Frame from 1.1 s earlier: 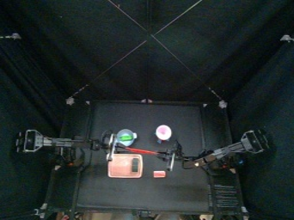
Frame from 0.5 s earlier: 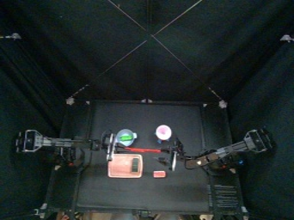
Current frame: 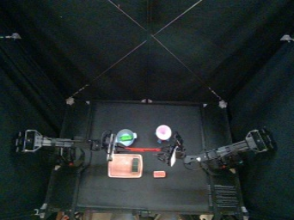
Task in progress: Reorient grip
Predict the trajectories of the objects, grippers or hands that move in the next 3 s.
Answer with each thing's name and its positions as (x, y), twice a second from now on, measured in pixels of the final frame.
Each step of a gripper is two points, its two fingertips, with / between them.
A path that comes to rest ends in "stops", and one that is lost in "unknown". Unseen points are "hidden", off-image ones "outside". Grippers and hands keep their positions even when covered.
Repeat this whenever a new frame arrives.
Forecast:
robot's right gripper: (156, 156)/(159, 150) (161, 152)/(167, 146) (163, 146)/(170, 140) (156, 152)/(160, 144) (152, 152)/(155, 143) (151, 153)/(153, 145) (151, 152)/(152, 150)

